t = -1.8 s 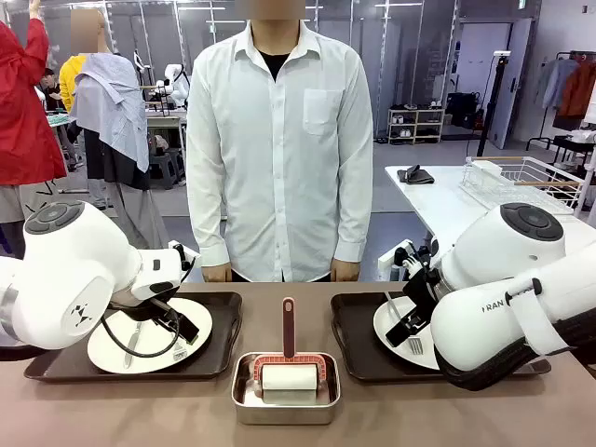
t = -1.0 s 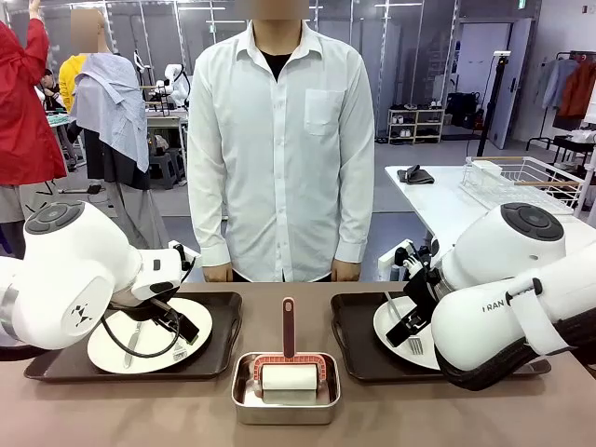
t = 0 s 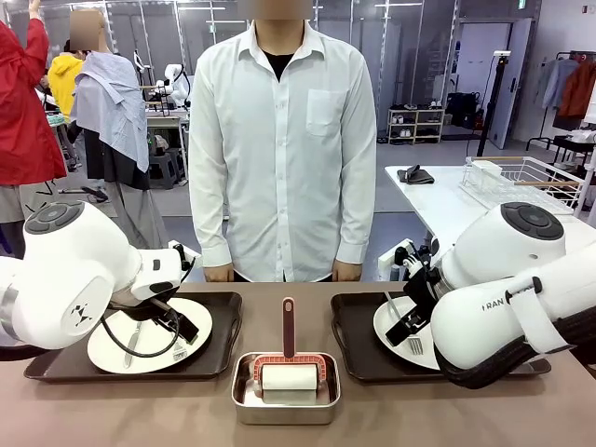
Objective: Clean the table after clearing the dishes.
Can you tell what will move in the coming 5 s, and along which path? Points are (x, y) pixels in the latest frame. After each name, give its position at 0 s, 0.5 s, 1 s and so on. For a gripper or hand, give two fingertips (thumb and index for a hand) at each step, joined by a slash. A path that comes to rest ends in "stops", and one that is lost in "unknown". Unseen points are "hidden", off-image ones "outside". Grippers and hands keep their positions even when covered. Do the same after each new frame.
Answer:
dark brown tray: (140, 336) (140, 336) (140, 336) (140, 336) (140, 336) (140, 336) (140, 335) (164, 321) (280, 261) (379, 212) (410, 205)
white plate: (150, 335) (150, 335) (150, 335) (150, 335) (150, 335) (150, 335) (150, 334) (173, 319) (284, 258) (379, 208) (406, 201)
silver knife: (136, 333) (136, 333) (136, 333) (136, 333) (136, 333) (136, 333) (136, 332) (160, 318) (274, 258) (372, 208) (402, 201)
silver fork: (174, 335) (174, 335) (174, 335) (174, 335) (174, 335) (174, 335) (175, 334) (196, 319) (299, 257) (386, 205) (412, 199)
hand on the left: (231, 282)/(224, 290) (232, 282)/(225, 290) (234, 282)/(227, 290) (237, 281)/(230, 289) (194, 275)/(186, 284) (136, 274)/(125, 284) (88, 298)/(73, 305) (106, 300)/(91, 303) (237, 259)/(226, 265) (351, 224)/(344, 233) (399, 215)/(393, 225)
hand on the right: (334, 279)/(341, 289) (335, 279)/(341, 289) (336, 279)/(342, 289) (339, 279)/(346, 288) (326, 275)/(330, 284) (297, 276)/(300, 288) (247, 296)/(255, 309) (247, 287)/(257, 295) (306, 235)/(315, 238) (353, 194)/(362, 193) outside
robot's left gripper: (193, 340)/(164, 320) (189, 322)/(162, 305) (138, 264)/(122, 265) (12, 244)/(7, 269) outside outside outside outside outside outside (53, 222)/(44, 238)
robot's right gripper: (424, 318)/(394, 340) (414, 296)/(383, 313) (448, 275)/(420, 268) (566, 269)/(558, 233) outside outside stops

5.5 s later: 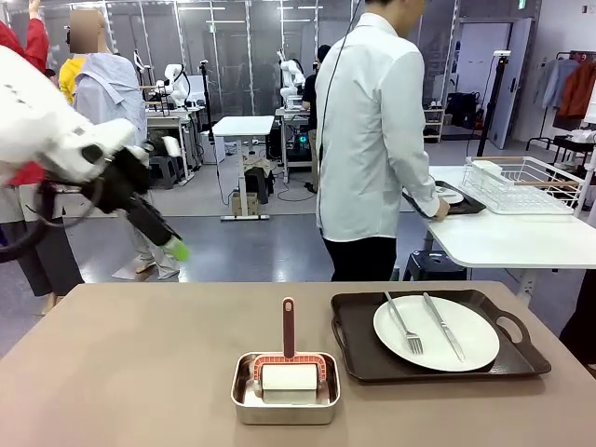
silver fork: (439, 193) (442, 193) (443, 193) (443, 193) (444, 190) (440, 159) (440, 132) (443, 132) (433, 134) (432, 134) (478, 146)
dark gray cloth: hidden (415, 175) (415, 175) (414, 174) (421, 159) (435, 148) (444, 139) (441, 133) (432, 131) (430, 134) hidden
hand on the left: (448, 206)/(442, 217) (449, 200)/(444, 211) (443, 195)/(444, 201) (435, 193)/(442, 194) (438, 190)/(444, 189) (443, 156)/(447, 162) (445, 140)/(451, 142) (427, 147)/(431, 155) (424, 138)/(427, 143) (419, 142)/(423, 149) (479, 142)/(482, 146)
hand on the right: outside outside outside (403, 177)/(409, 176) (411, 156)/(418, 157) (426, 138)/(432, 142) (421, 131)/(431, 135) (431, 129)/(441, 130) (423, 127)/(431, 129) (420, 129)/(428, 131) outside
robot's left gripper: (181, 253)/(175, 239) (220, 279)/(215, 259) (212, 271)/(207, 252) (242, 284)/(244, 262) (284, 286)/(286, 265) (293, 303)/(292, 285) (295, 318)/(295, 301) (292, 340)/(293, 323) (291, 344)/(291, 336) (291, 343)/(291, 341) (291, 330)/(291, 328)

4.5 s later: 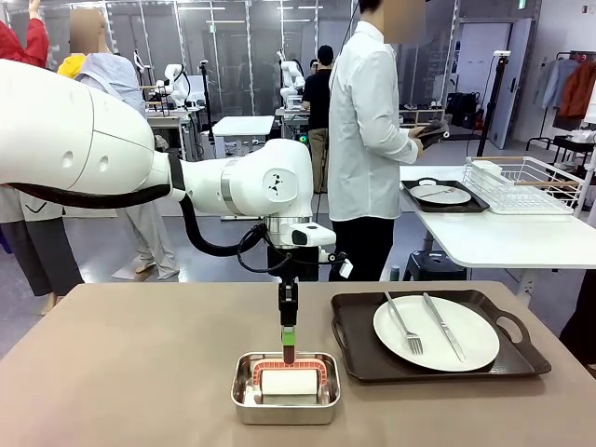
pink lint roller: (289, 360) (290, 348) (231, 317) (180, 303) (171, 339) (173, 341) (177, 343) (181, 344) (185, 345) (162, 345) (114, 345)
silver knife: (435, 194) (435, 194) (435, 194) (435, 194) (437, 192) (438, 169) (438, 137) (432, 133) (427, 129) (429, 133) (456, 140)
silver fork: (432, 134) (478, 146) (483, 158) (488, 168) stops
dark gray cloth: (430, 134) hidden hidden hidden (419, 144) hidden (431, 145) (430, 138) (429, 131) (428, 134) hidden
hand on the left: (419, 142)/(423, 149) (479, 142)/(482, 146) (463, 168)/(469, 169) (447, 191)/(454, 189) (437, 194)/(445, 191) (438, 170)/(445, 172) (435, 139)/(437, 144) (429, 136)/(432, 141) (424, 133)/(426, 139) (423, 136)/(426, 142) (452, 139)/(455, 144)
robot's left gripper: (291, 343)/(291, 341) (291, 330)/(291, 328) (245, 247)/(241, 246) (166, 289)/(160, 291) (163, 320)/(155, 324) (163, 321)/(155, 325) (170, 326)/(163, 329) (178, 326)/(172, 331) (174, 328)/(168, 333) (149, 329)/(143, 334) (106, 329)/(100, 334)

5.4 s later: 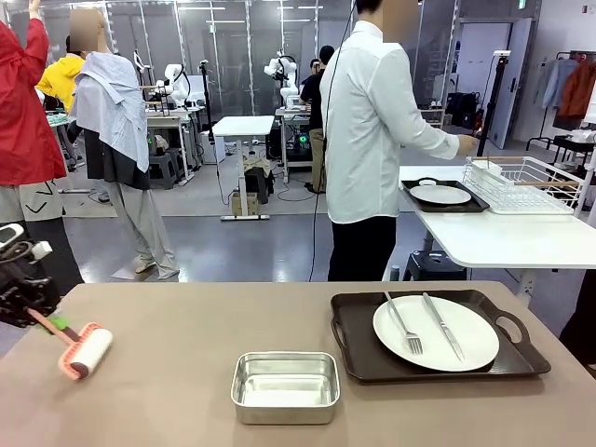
pink lint roller: (75, 345) (33, 334) (21, 303) (23, 305) (26, 308) (81, 283) (192, 283) (254, 321) (271, 341) (276, 351) (276, 357)
white plate: (441, 194) (441, 194) (441, 194) (441, 184) (441, 174) (437, 165) (432, 159) (436, 156) (440, 156) (438, 155) (446, 139)
silver knife: (478, 145) (490, 160) stops
dark gray cloth: hidden (410, 142) hidden hidden (435, 153) (431, 155) (426, 152) (427, 147) (428, 147) (425, 148) (416, 139)
hand on the left: (476, 141)/(478, 146) (478, 165)/(485, 164) (454, 197)/(464, 194) (453, 181)/(458, 184) (452, 166)/(451, 174) (443, 153)/(440, 163) (439, 148)/(435, 159) (442, 149)/(438, 159) (445, 150)/(440, 160) (443, 149)/(437, 158) (446, 134)/(440, 143)
robot's left gripper: (62, 328)/(55, 332) (20, 316)/(12, 319) (5, 285)/outside (11, 294)/(4, 297) (11, 293)/(4, 296) (71, 257)/(66, 257) (195, 254)/(193, 249) (249, 303)/(249, 296) (271, 324)/(272, 317) (276, 338)/(277, 331) (276, 346)/(278, 339)

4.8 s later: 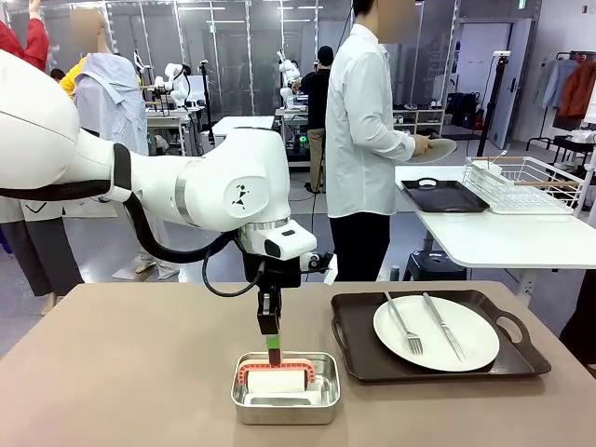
white plate: (428, 151) (473, 121) (521, 128) (539, 165) (545, 169) (549, 169) stops
dark gray cloth: (421, 143) (408, 133) (406, 139) (424, 140) (423, 156) (425, 169) (426, 177) stops
hand on the left: (433, 142)/(428, 152) (465, 121)/(457, 130) (522, 108)/(525, 116) (546, 143)/(555, 143) (520, 159)/(525, 162) (464, 181)/(465, 190) (380, 225)/(370, 229) (397, 221)/(386, 224) (389, 221)/(378, 225) (355, 225)/(346, 231) (257, 244)/(250, 250)
hand on the right: outside outside outside outside outside outside (404, 177)/(412, 173) outside outside (384, 211)/(387, 216) (361, 237)/(363, 244)
robot's left gripper: (276, 346)/(277, 340) (278, 341)/(279, 334) (277, 345)/(279, 326) (278, 336)/(279, 314) (281, 330)/(283, 304) (281, 333)/(283, 306) (281, 333)/(283, 306) (280, 323)/(279, 300) (211, 236)/(195, 241) (49, 233)/(32, 261) outside

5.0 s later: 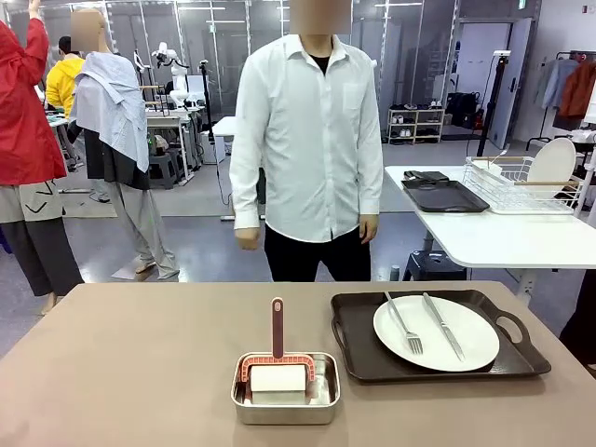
dark brown tray: (436, 335) (436, 335) (436, 335) (436, 335) (396, 309) (350, 275) (380, 241) (410, 208) (431, 188) (440, 190) (442, 192)
white plate: (436, 333) (436, 333) (436, 333) (436, 333) (400, 304) (355, 270) (382, 237) (410, 205) (428, 185) (436, 187) (438, 189)
silver fork: (404, 325) (404, 325) (404, 325) (404, 325) (373, 301) (332, 268) (365, 237) (398, 206) (420, 187) hidden hidden
silver knife: (444, 327) (444, 327) (444, 327) (444, 327) (406, 297) (360, 265) (384, 234) (408, 202) (426, 183) hidden hidden
hand on the left: (257, 244)/(250, 250) (264, 249)/(258, 252) (274, 265)/(271, 273) (340, 294)/(327, 306) (310, 283)/(303, 301) (276, 261)/(272, 275) (327, 239)/(322, 250) (378, 217)/(371, 225) (419, 202)/(412, 208) (434, 195)/(428, 204) (434, 197)/(428, 207)
hand on the right: (361, 237)/(363, 244) (350, 256)/(353, 264) (420, 264)/(433, 267) (479, 303)/(495, 301) (423, 275)/(439, 274) (372, 247)/(384, 246) (379, 222)/(389, 220) (386, 197)/(395, 194) (393, 177)/(399, 175) outside (404, 170)/(411, 169)
robot's right gripper: outside outside outside outside outside outside outside outside (511, 228)/(491, 205) (415, 257)/(389, 252) (406, 269)/(380, 268)

